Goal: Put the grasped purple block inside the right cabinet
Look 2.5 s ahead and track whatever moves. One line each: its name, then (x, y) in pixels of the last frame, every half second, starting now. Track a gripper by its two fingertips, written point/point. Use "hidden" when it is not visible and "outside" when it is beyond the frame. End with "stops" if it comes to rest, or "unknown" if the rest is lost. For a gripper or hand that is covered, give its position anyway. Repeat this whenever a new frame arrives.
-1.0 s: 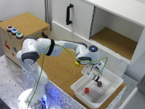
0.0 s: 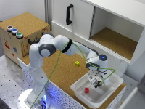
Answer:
purple block: (100, 84) (100, 84) (100, 84) (99, 84) (99, 82) (106, 69)
gripper: (104, 83)/(100, 76) (102, 84)/(98, 77) (102, 83)/(98, 76) (100, 83)/(97, 79) (102, 78)/(100, 76) (109, 62)/(106, 61)

